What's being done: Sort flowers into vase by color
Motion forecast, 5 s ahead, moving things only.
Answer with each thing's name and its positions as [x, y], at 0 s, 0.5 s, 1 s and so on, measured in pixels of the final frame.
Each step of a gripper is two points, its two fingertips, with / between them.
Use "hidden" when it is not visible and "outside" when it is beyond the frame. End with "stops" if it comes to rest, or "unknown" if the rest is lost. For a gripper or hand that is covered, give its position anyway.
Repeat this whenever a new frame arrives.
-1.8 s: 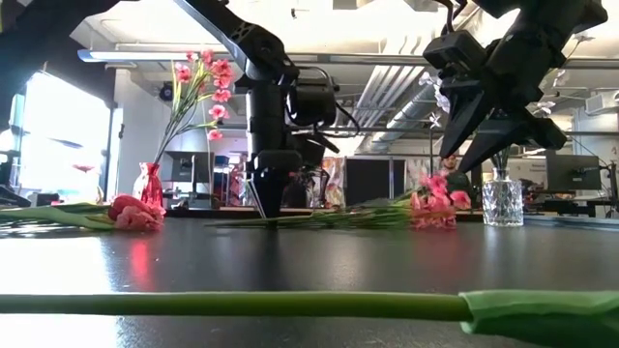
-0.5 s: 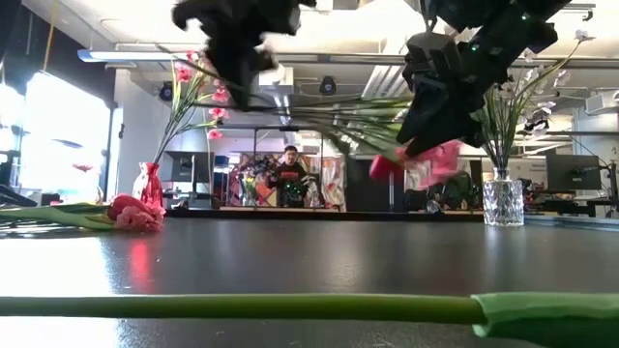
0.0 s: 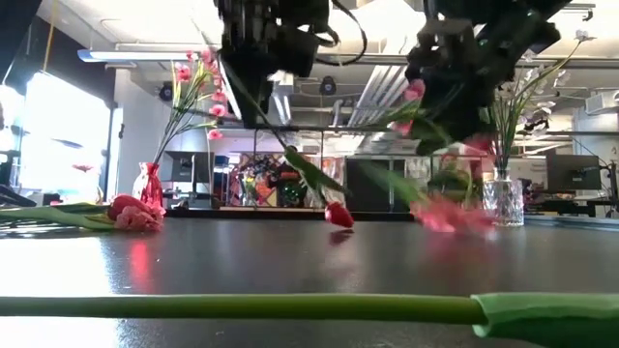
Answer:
pink blossom bunch: [387, 155] hidden hidden hidden hidden hidden [322, 23] [316, 17] [317, 12] [287, 19] [230, 13]
red tulip: [285, 150] [261, 240] stops
right gripper: [411, 135]/[420, 154] [419, 124]/[432, 141] outside outside outside outside outside outside outside outside outside

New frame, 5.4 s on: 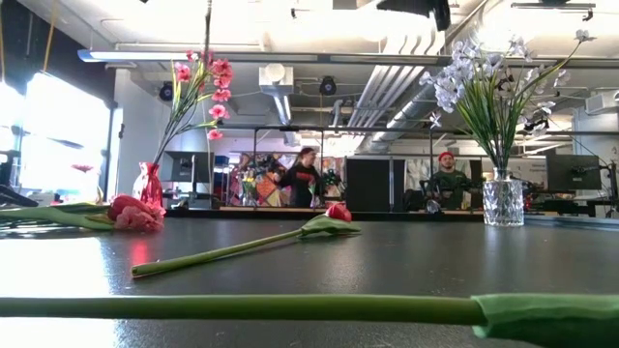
pink blossom bunch: [208, 19] [163, 27] [129, 35] [138, 41] [146, 47] [150, 54] [144, 77] [137, 95] [141, 95] [145, 95] [151, 94]
red glass vase: [148, 189] [148, 189] [148, 189] [148, 189] [148, 189] [148, 189] [148, 189] [150, 190] [153, 190] [157, 190] [162, 191]
pink blossom bunch: [191, 108] [191, 108] [191, 108] [191, 108] [191, 108] [191, 108] [191, 108] [192, 108] [197, 108] [201, 108] [206, 109]
left gripper: outside outside [128, 67]/[133, 64] [137, 74]/[143, 71] [146, 81]/[152, 78] [151, 85]/[157, 83] [149, 108]/[155, 106] [151, 127]/[160, 125] [154, 127]/[168, 122] [157, 127]/[177, 120] [161, 128]/[183, 116]
right gripper: [372, 0]/[377, 8] [368, 37]/[376, 46] [364, 66]/[374, 77] [360, 69]/[370, 81] [356, 72]/[366, 85] stops

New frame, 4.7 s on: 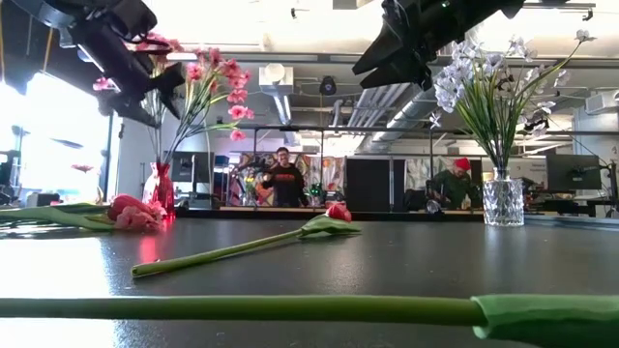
pink blossom bunch: [147, 95] [153, 93] [155, 93] [141, 96] [131, 92] stops
pink blossom bunch: [79, 219] [79, 219] [79, 219] [79, 219] [79, 219] [79, 219] [79, 219] [79, 219] [78, 219] [94, 217] [125, 199]
red tulip: [66, 213] [66, 213] [66, 213] [66, 213] [66, 213] [66, 213] [66, 213] [66, 213] [65, 213] [74, 214] [102, 201]
left gripper: [158, 127]/[180, 119] [162, 129]/[185, 114] [167, 125]/[187, 108] [169, 82]/[186, 63] [158, 25]/[166, 20] [150, 37]/[157, 34] [145, 66]/[153, 63] [41, 164]/[48, 154] [0, 215]/[2, 205] [6, 220]/[10, 215] [14, 220]/[23, 217]
right gripper: [352, 71]/[362, 86] [356, 74]/[364, 90] [359, 76]/[367, 93] [363, 82]/[371, 98] [371, 85]/[376, 100] [371, 83]/[380, 101] [369, 81]/[384, 101] [405, 80]/[422, 99] [417, 82]/[435, 101] [418, 87]/[437, 105] [421, 93]/[440, 109]

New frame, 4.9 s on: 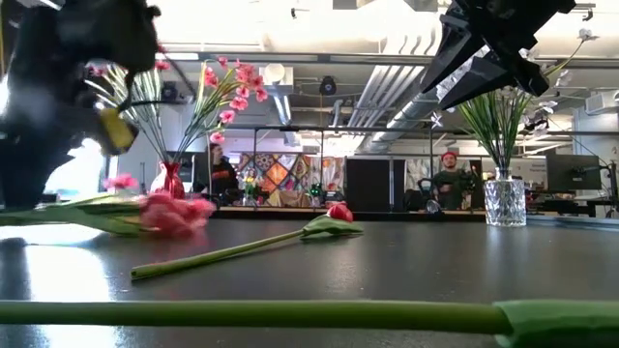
pink blossom bunch: [116, 213] [159, 144] [202, 76] [238, 22] [248, 23] [246, 37] [212, 44] [196, 49] [188, 57] [182, 67] [177, 78]
red tulip: [87, 215] [163, 144] [239, 74] [305, 42] [329, 165] [353, 221] stops
left gripper: [14, 220]/[23, 217] outside outside outside outside [250, 22]/[255, 18] [205, 53]/[211, 49] [189, 55]/[196, 52] [183, 69]/[190, 66] [176, 88]/[183, 84] [170, 109]/[179, 105]
right gripper: [422, 92]/[440, 108] [420, 98]/[438, 112] [419, 104]/[435, 117] [416, 112]/[431, 121] [408, 124]/[420, 129] [396, 127]/[406, 130] [388, 120]/[401, 125] stops

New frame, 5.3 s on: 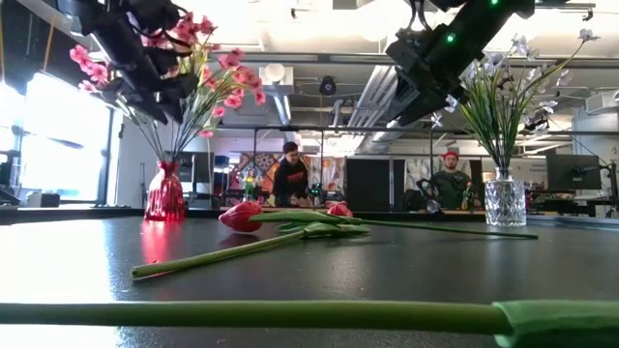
red tulip: [353, 221] [353, 221] [353, 221] [353, 221] [365, 222] [381, 172] [397, 46] hidden hidden hidden hidden
left gripper: [166, 124]/[182, 123] [162, 92]/[177, 89] [169, 51]/[187, 46] [162, 24]/[178, 15] [178, 15]/[189, 4] outside outside outside outside outside outside
right gripper: [385, 120]/[400, 125] [383, 122]/[398, 130] [383, 166]/[394, 179] [361, 206]/[369, 212] [366, 223]/[373, 228] [360, 175]/[367, 179] [359, 47]/[365, 53] outside outside outside outside

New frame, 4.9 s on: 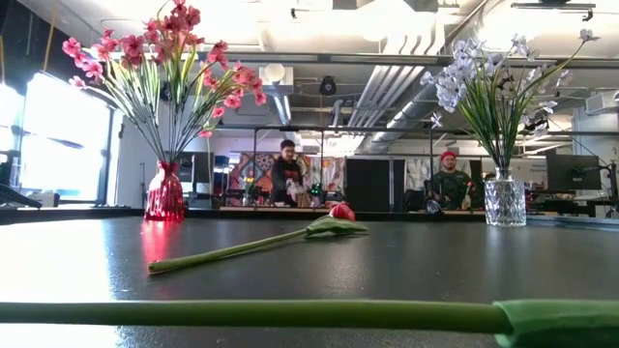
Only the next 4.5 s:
left gripper: outside outside outside outside outside [353, 21]/[360, 0] [365, 29]/[377, 2] [378, 33]/[393, 2] [387, 28]/[399, 0] [403, 5]/[409, 0]

